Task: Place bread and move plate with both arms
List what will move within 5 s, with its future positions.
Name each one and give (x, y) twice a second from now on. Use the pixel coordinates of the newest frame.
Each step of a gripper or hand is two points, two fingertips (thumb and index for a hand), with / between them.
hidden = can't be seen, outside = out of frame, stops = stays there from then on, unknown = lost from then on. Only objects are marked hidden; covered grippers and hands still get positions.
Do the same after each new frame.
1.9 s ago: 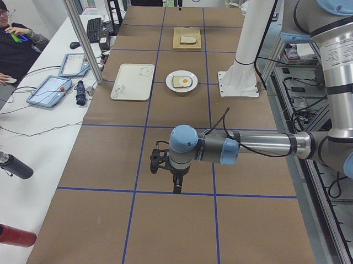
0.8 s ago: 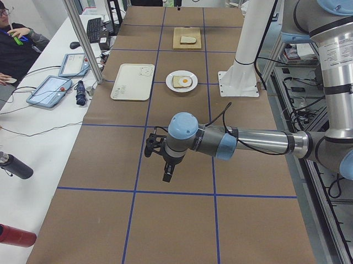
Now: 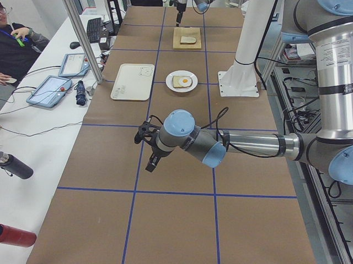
plain bread slice: (188, 40) (188, 40) (188, 40) (188, 40) (188, 40) (187, 39) (186, 38) (181, 35) (176, 35) (173, 45) (173, 56)
hand on the right: (15, 32)/(11, 35) (17, 33)/(15, 37) (17, 33)/(16, 38) (18, 34)/(17, 39) (18, 34)/(17, 39) (18, 34)/(17, 39) stops
robot's left gripper: (149, 167)/(158, 150) (151, 169)/(160, 151) (153, 170)/(162, 153) (155, 171)/(163, 154) (156, 172)/(165, 154) (156, 172)/(165, 155) (156, 172)/(165, 154) (156, 172)/(165, 154) (156, 172)/(165, 154) (155, 171)/(164, 154) (154, 169)/(162, 152)
robot's right gripper: (177, 27)/(179, 24) (183, 34)/(185, 32) (186, 38)/(187, 36) (187, 38)/(187, 37) (187, 39)/(188, 38) (187, 37)/(187, 37) (184, 30)/(184, 30) (181, 26)/(181, 26) (174, 27)/(174, 27) (169, 41)/(169, 41) (178, 62)/(178, 62)

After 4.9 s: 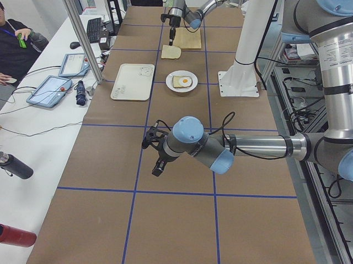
plain bread slice: (171, 52) (178, 66) (184, 79) stops
robot's left gripper: (154, 170)/(162, 152) (152, 168)/(161, 150) (152, 168)/(160, 150) (151, 167)/(159, 149) (146, 155)/(156, 138) (148, 128)/(158, 112) (156, 111)/(162, 95) (167, 98)/(170, 85) (180, 91)/(182, 78) (187, 91)/(188, 80) (188, 91)/(189, 81)
robot's right gripper: (175, 56)/(176, 56) (182, 71)/(182, 71) (183, 75)/(183, 75) (171, 63)/(172, 62) (157, 41)/(159, 38) (161, 23)/(160, 18) (174, 7)/(173, 1) (178, 3)/outside stops

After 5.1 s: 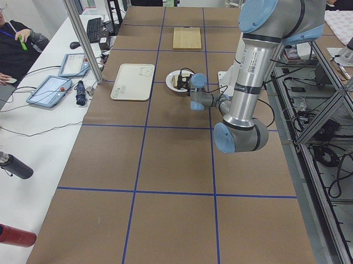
plain bread slice: (184, 79) (184, 79) (184, 79) (183, 78) (183, 77) (183, 76) (182, 73) (177, 67) (168, 63) (155, 61) (144, 65)
white plate with egg toast: (181, 81) (181, 81) (181, 81) (181, 80) (181, 79) (181, 78) (181, 75) (176, 69) (167, 65) (153, 64) (143, 67)
robot's left gripper: (188, 91)/(189, 83) (187, 91)/(187, 83) (185, 91)/(185, 83) (184, 93)/(184, 86) (183, 91)/(183, 87) (184, 87)/(184, 86) (183, 82)/(183, 81) (181, 77)/(181, 76) (172, 72)/(171, 71) (157, 69)/(157, 68) (143, 72)/(142, 72)

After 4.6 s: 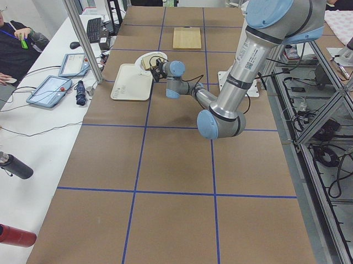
plain bread slice: (152, 61) (142, 66) (132, 71) (129, 73) (134, 73) (136, 73) (137, 74) (138, 75) hidden hidden hidden
white plate with egg toast: (151, 63) (141, 68) (131, 73) (128, 76) (133, 75) (134, 76) stops
robot's left gripper: (155, 69)/(154, 69) (141, 73)/(140, 72) (135, 78)/(135, 78) (138, 79)/(138, 79) (142, 79)/(142, 78) (147, 81)/(144, 74) (153, 81)/(149, 69) (158, 83)/(158, 71) (152, 92)/(159, 83) (139, 119)/(150, 110) (140, 161)/(149, 146)

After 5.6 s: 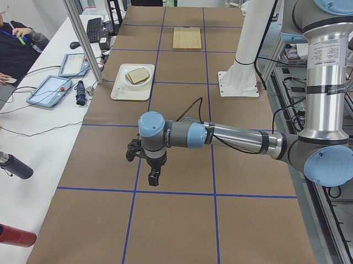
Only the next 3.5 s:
robot's left gripper: (157, 184)/(162, 166) (160, 186)/(165, 168) (163, 188)/(168, 169) (168, 190)/(172, 171) (170, 191)/(174, 172) stops

